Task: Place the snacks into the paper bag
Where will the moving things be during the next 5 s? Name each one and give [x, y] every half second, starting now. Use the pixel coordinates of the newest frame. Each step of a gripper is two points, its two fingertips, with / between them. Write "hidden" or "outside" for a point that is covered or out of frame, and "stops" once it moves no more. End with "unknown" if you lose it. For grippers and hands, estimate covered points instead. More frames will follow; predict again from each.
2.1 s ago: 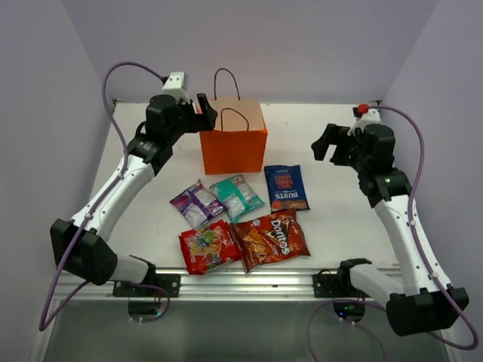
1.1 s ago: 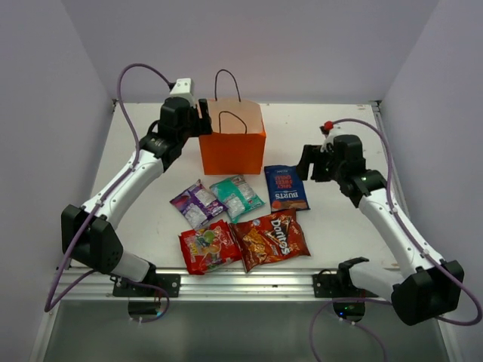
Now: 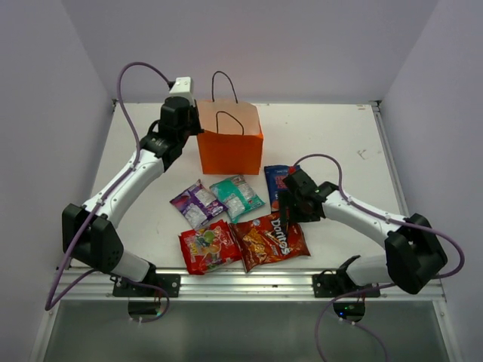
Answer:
red Doritos bag: [269, 239] [279, 225] [298, 157] [281, 100] [255, 54] [237, 94] [230, 106] [218, 125] [220, 140] stops
robot's right gripper: [283, 222]/[303, 220] [294, 226]/[294, 226] [319, 145]/[320, 145] [289, 93]/[289, 93] [281, 47]/[281, 47] [255, 89]/[256, 89] [242, 92]/[242, 92] [219, 113]/[220, 113] [216, 114]/[238, 98] [234, 169]/[256, 154] [215, 222]/[233, 208]

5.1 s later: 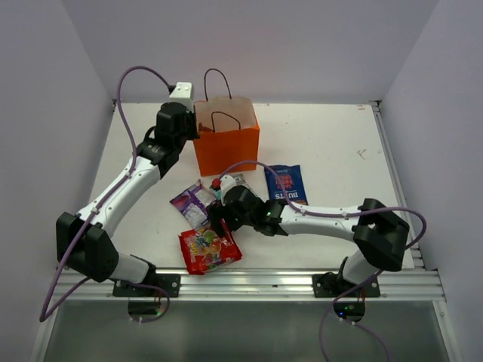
red candy bag: [210, 247] [211, 247] [226, 236] [248, 183] [261, 106] [240, 81] [227, 115] [222, 136] [221, 142] stops
robot's right gripper: [212, 227]/[229, 214] [214, 234]/[226, 225] [225, 228]/[225, 228] [257, 167]/[257, 167] [270, 88]/[270, 88] [244, 65]/[244, 65] [221, 103]/[221, 103] [210, 108]/[230, 97] [251, 138]/[276, 129] [265, 187]/[285, 181] [276, 190]/[277, 190]

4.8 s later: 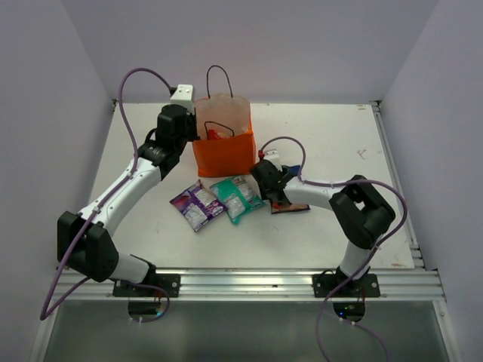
blue Burts chips bag: [286, 189] [289, 186] [267, 89] [220, 93] [216, 116] stops
teal snack packet: [237, 198] [237, 198] [237, 198] [237, 198] [237, 198] [237, 198] [237, 198] [237, 197] [236, 194] [251, 164] [229, 108]
robot's right gripper: [269, 192]/[283, 188] [282, 182]/[282, 182] [266, 83]/[267, 83] [220, 98]/[220, 98] [210, 131]/[219, 128] [221, 114]/[241, 107] [233, 153]/[251, 147] [231, 193]/[247, 188] [234, 197]/[234, 197] [271, 153]/[271, 153] [234, 115]/[234, 114]

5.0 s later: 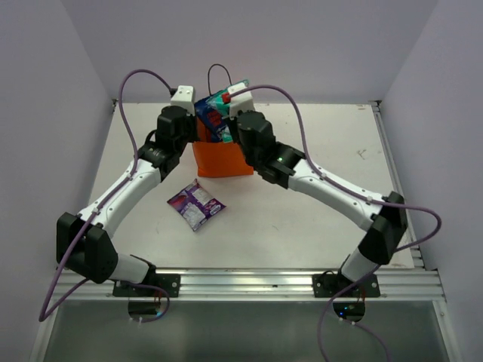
teal snack packet: [231, 109] [208, 83] [213, 115] [229, 127] stops
purple snack packet: [196, 204] [196, 204] [196, 204] [196, 204] [196, 204] [196, 204] [196, 204] [195, 204] [191, 202] [200, 191] [254, 117]
robot's right gripper: [238, 114]/[238, 114] [213, 89]/[213, 89] [217, 124]/[217, 124] [221, 129]/[240, 117] [209, 190]/[225, 173] [192, 214]/[206, 199] [192, 218]/[201, 208] [192, 217]/[205, 205] [189, 213]/[203, 198] [205, 205]/[205, 205] [260, 132]/[260, 132]

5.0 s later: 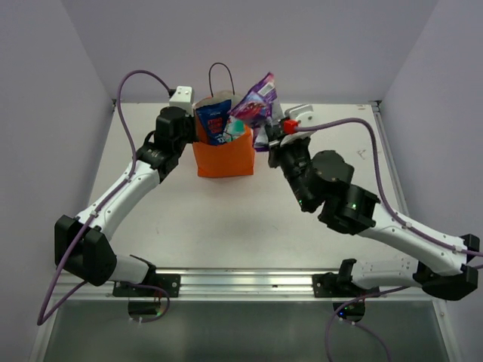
orange paper bag: [223, 136] [223, 136] [223, 136] [223, 136] [223, 136] [224, 136] [224, 136] [229, 142] [239, 155] [241, 163] [243, 166]
blue Burts chips bag: [214, 123] [214, 123] [214, 125] [214, 127] [214, 127] [214, 127] [214, 128] [219, 134] [229, 148] [232, 157] [234, 160]
purple snack packet: [257, 112] [221, 101] [215, 116] [216, 123] [217, 125] [218, 125] [219, 126] [227, 133] [236, 149] [240, 159] [243, 161]
robot's left gripper: [192, 123]/[192, 123] [192, 123]/[192, 123] [192, 123]/[192, 123] [191, 124]/[191, 124] [192, 124]/[192, 124] [194, 123]/[194, 123] [194, 123]/[194, 123] [196, 130]/[196, 130] [209, 144]/[209, 144] [217, 159]/[217, 159] [201, 152]/[225, 155]
robot's right gripper: [264, 126]/[264, 126] [230, 108]/[231, 108] [216, 118]/[216, 118] [226, 119]/[227, 119] [220, 124]/[241, 113] [233, 113]/[253, 104] [251, 118]/[251, 118] [259, 126]/[259, 126] [268, 144]/[268, 144] [271, 156]/[271, 156] [267, 150]/[289, 143]

